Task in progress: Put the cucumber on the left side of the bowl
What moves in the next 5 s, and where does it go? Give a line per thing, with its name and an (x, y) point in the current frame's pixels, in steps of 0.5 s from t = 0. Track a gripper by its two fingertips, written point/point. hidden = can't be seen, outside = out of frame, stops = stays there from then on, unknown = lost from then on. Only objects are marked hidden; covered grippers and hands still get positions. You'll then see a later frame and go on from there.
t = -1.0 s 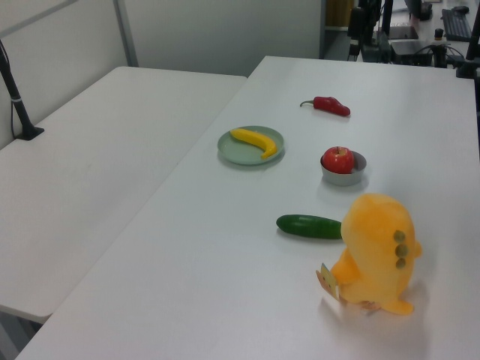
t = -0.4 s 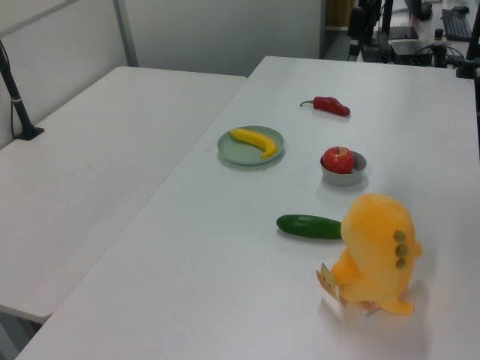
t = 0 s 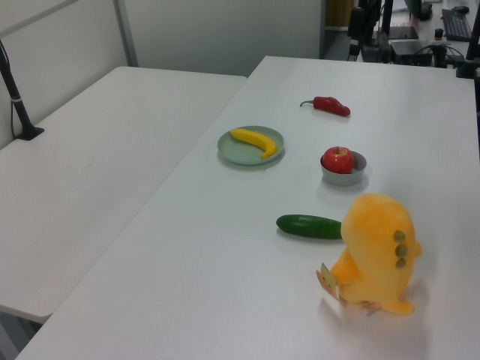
gripper: (366, 43)/(354, 55) (367, 43)/(354, 55) (367, 47)/(355, 59) (365, 67)/(356, 79) (364, 102)/(362, 117) (354, 135)/(354, 151) (346, 159)/(345, 176) (344, 180)/(342, 198) (342, 193)/(340, 212) (333, 201)/(330, 221) (328, 213)/(325, 233)

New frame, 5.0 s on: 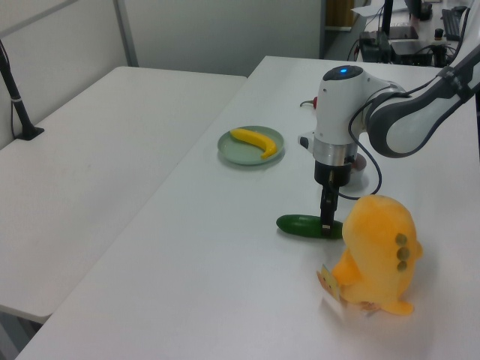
green cucumber: (313, 227) (313, 225) (311, 222) (311, 207) (318, 193) (331, 189) (335, 190) (338, 193) stops
gripper: (328, 213)/(325, 233) (327, 220)/(325, 231) (325, 217)/(324, 228) (324, 201)/(322, 212) (332, 188)/(329, 198) (345, 183)/(342, 193) (348, 184)/(346, 194) (352, 187)/(350, 197) (354, 186)/(351, 196) (364, 169)/(356, 190) (364, 101)/(349, 117)

